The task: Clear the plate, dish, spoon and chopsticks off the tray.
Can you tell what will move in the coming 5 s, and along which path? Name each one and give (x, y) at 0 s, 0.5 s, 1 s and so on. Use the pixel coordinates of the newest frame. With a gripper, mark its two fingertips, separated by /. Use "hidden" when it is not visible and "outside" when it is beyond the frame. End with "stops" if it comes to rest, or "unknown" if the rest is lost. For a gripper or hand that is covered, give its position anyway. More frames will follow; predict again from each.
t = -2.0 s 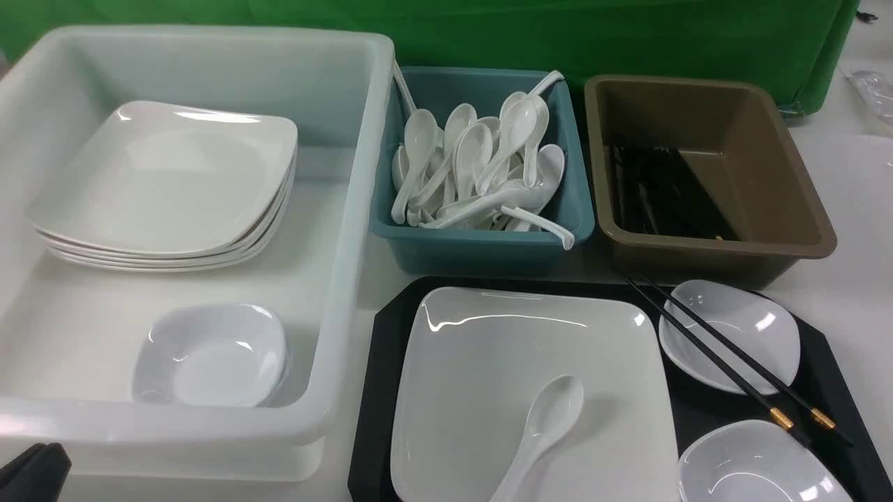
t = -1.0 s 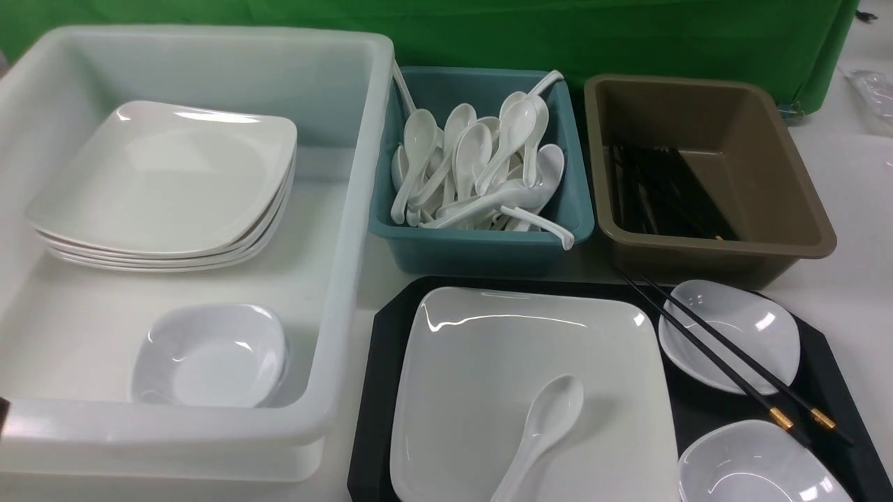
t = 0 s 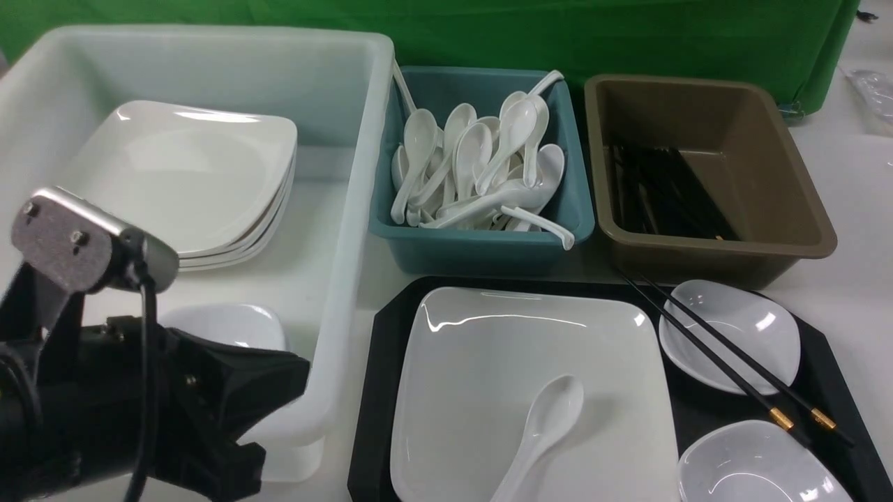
pair of black chopsticks: (731, 358) (731, 358) (731, 358) (735, 358) (741, 358) (743, 323) (726, 147) (680, 175) (670, 191) stops
robot's left gripper: (293, 374)/(295, 375) (296, 361)/(298, 362) (271, 362)/(273, 364) (264, 373)/(266, 376) (261, 366)/(263, 369) (261, 365)/(263, 368) (244, 311)/(246, 313) (224, 265)/(226, 267) (234, 293)/(236, 295) (234, 294)/(236, 296) (240, 308)/(242, 310)
robot's right gripper: outside outside (754, 350)/(779, 338) (697, 362)/(741, 336) (703, 370)/(745, 345) (725, 368)/(732, 361) (685, 155)/(696, 150) (675, 107)/(714, 108) (757, 305)/(773, 297) outside outside

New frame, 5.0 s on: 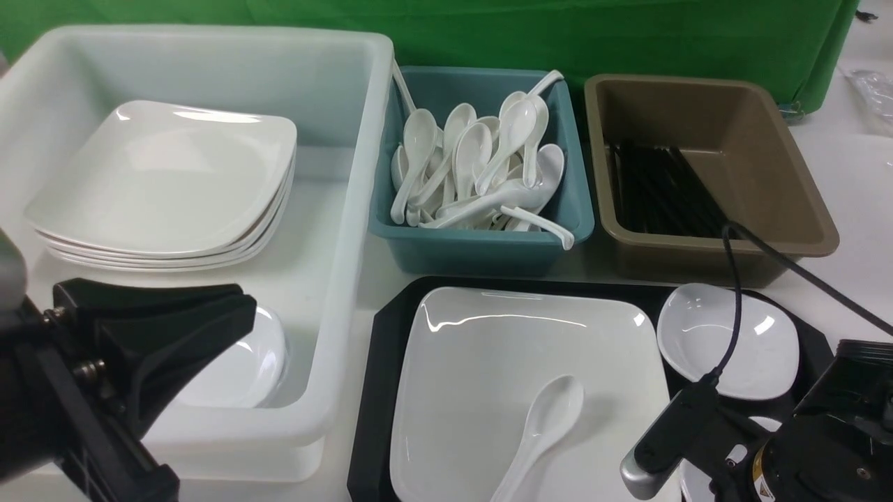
small white dish: (763, 478) (740, 419) (477, 300) (157, 267) (186, 327) (202, 352) stops
small white dish: (728, 342) (728, 342) (728, 342) (728, 342) (728, 342) (728, 342) (728, 342) (728, 342) (742, 356) (527, 269) (296, 261)
robot's left gripper: (240, 308)/(242, 310) (242, 316)/(244, 318) (64, 319)/(67, 321) outside outside outside (61, 366)/(64, 368) (65, 373)/(68, 375) (67, 383)/(69, 385) (53, 376)/(56, 378) outside
robot's right gripper: outside outside (436, 263)/(441, 253) (147, 343)/(150, 335) (174, 390)/(185, 346) (316, 204)/(322, 192) (757, 425)/(782, 382) (701, 409)/(720, 365) (712, 390)/(716, 379) (562, 298)/(566, 289) (176, 300)/(179, 290)

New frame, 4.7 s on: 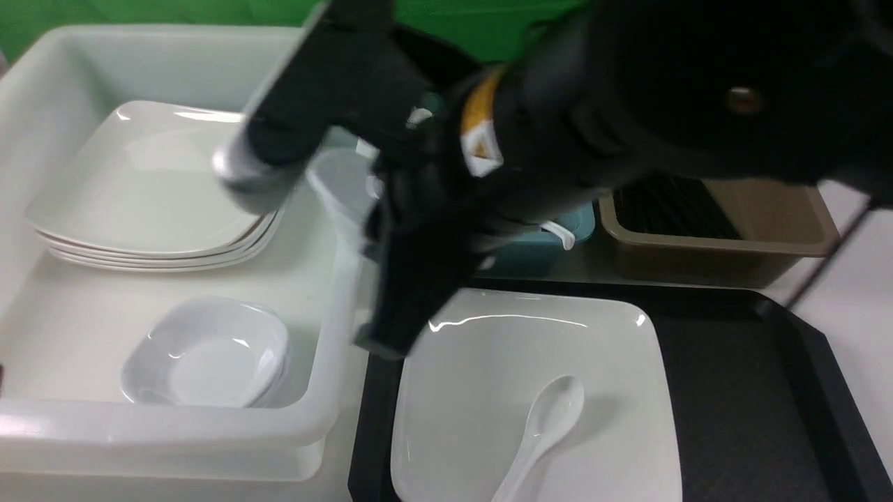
small white dish: (380, 206) (240, 297) (207, 331) (201, 350) hidden (201, 350) (201, 350) (201, 350) (201, 350) (201, 350) hidden
white soup spoon: (540, 435) (540, 435) (540, 435) (540, 435) (540, 435) (540, 435) (544, 443) (549, 221) (508, 114) (466, 160) (467, 161)
robot's left gripper: outside outside outside (109, 342)/(111, 344) (384, 427)/(386, 428) (500, 472)/(520, 495) (488, 474)/outside (535, 317)/(544, 324) (462, 89)/(472, 92) (424, 77)/(469, 97) (442, 425)/(440, 437)
robot's right gripper: (377, 255)/(381, 245) (167, 335)/(170, 326) (176, 386)/(193, 340) (375, 193)/(380, 185) (856, 380)/(861, 376) outside outside outside outside outside outside

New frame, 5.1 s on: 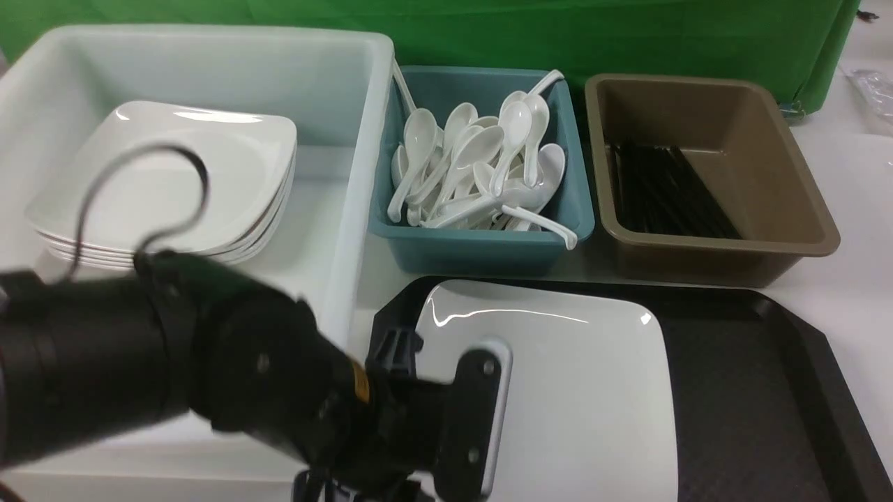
white square plate: (536, 402) (536, 402) (534, 399) (539, 387) (542, 403) (549, 396) (551, 324) (453, 152) (170, 159) (160, 166) (160, 172)
robot's left gripper: (433, 463)/(427, 488) (425, 459)/outside (429, 459)/(409, 500) (436, 460)/(427, 484) (476, 498)/outside (459, 464)/(458, 470) (460, 420)/(459, 427) (364, 160)/(366, 166) (190, 187)/(192, 191) (199, 202)/(200, 204) (196, 201)/(208, 224)
robot's right gripper: outside outside outside outside outside outside outside outside (869, 265)/(872, 264) (866, 287)/(869, 286) (851, 326)/(854, 323)

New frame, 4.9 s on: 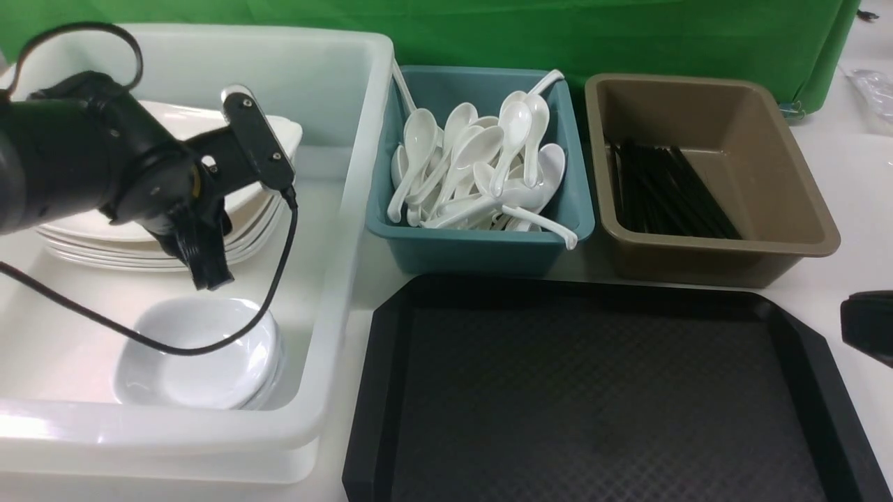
robot's left gripper: (198, 213)/(204, 226) (200, 188)/(233, 226) (261, 108)/(264, 109) (126, 242)/(127, 242) (143, 318)/(144, 319) (138, 321)/(140, 323) (138, 321)/(140, 323) (138, 321)/(140, 323) (106, 306)/(109, 307) (11, 454)/(14, 453) (11, 459)/(14, 459)
robot's right gripper: (854, 314)/(857, 312) (823, 373)/(827, 370) (827, 377)/(833, 371) (829, 372)/(838, 365) (826, 368)/(837, 360) outside outside outside outside stops

